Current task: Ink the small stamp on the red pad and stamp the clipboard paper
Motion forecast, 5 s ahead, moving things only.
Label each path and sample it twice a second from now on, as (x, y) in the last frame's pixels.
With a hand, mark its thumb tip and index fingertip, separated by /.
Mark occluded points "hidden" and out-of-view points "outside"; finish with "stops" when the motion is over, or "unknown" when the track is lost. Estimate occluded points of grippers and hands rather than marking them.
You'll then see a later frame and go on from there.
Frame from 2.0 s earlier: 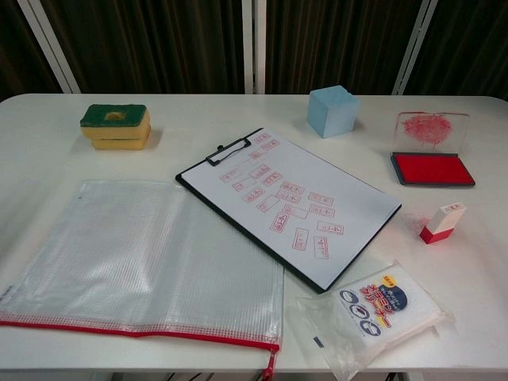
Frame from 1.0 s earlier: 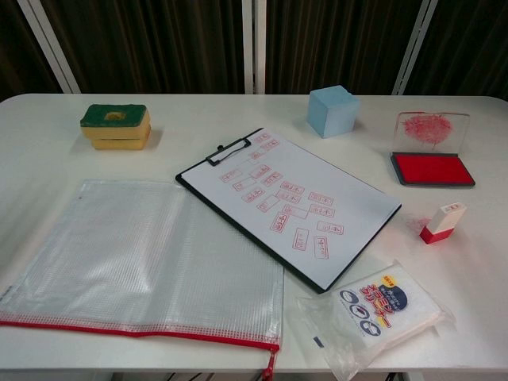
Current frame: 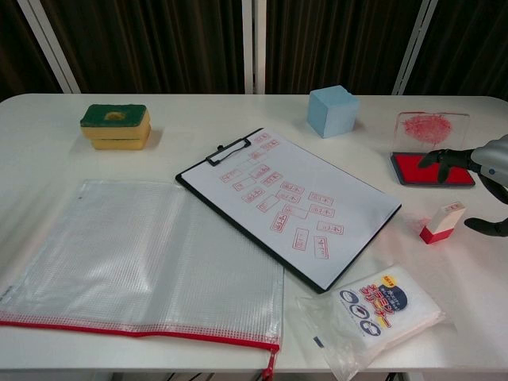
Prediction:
small white and red stamp: (443, 223) (443, 223) (443, 223) (443, 223) (443, 223) (443, 218) (452, 202) (471, 145) (454, 148) (446, 153) (441, 155)
grey and black robot hand: (465, 222)/(419, 165) (459, 228)/(424, 189) (450, 228)/(425, 200) (447, 230)/(428, 209) (446, 228)/(430, 211) (446, 223)/(436, 208) (454, 206)/(445, 190) (471, 148)/(464, 133) (455, 149)/(446, 137) (445, 156)/(437, 144) (440, 159)/(431, 147)

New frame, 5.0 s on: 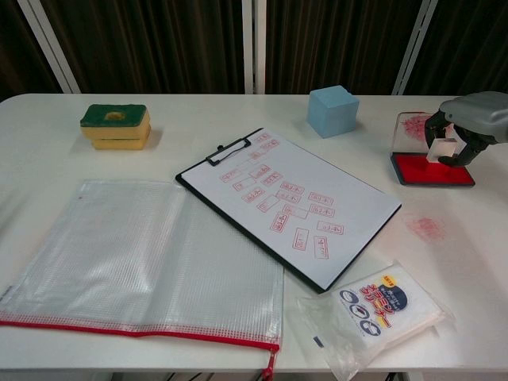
small white and red stamp: (441, 155) (440, 152) (410, 111) (340, 118) (294, 133) (272, 146) (274, 148) (274, 151) (278, 152) (275, 147) (269, 121)
grey and black robot hand: (440, 159)/(431, 147) (440, 154)/(431, 142) (412, 113)/(403, 99) (342, 120)/(330, 108) (297, 134)/(285, 124) (274, 147)/(263, 138) (276, 149)/(264, 141) (276, 152)/(264, 144) (279, 156)/(268, 148) (277, 153)/(265, 144) (270, 125)/(260, 116)

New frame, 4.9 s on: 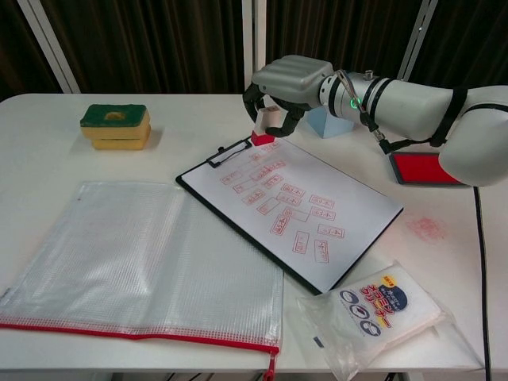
small white and red stamp: (266, 126) (283, 101) (371, 157) (413, 206) (437, 205) (435, 214) (433, 217) stops
grey and black robot hand: (267, 130)/(256, 121) (285, 106)/(273, 95) (375, 164)/(362, 153) (417, 213)/(404, 202) (440, 211)/(428, 201) (439, 221)/(427, 210) (436, 223)/(424, 213) (436, 225)/(423, 215) (439, 226)/(421, 215) (454, 220)/(414, 189) outside

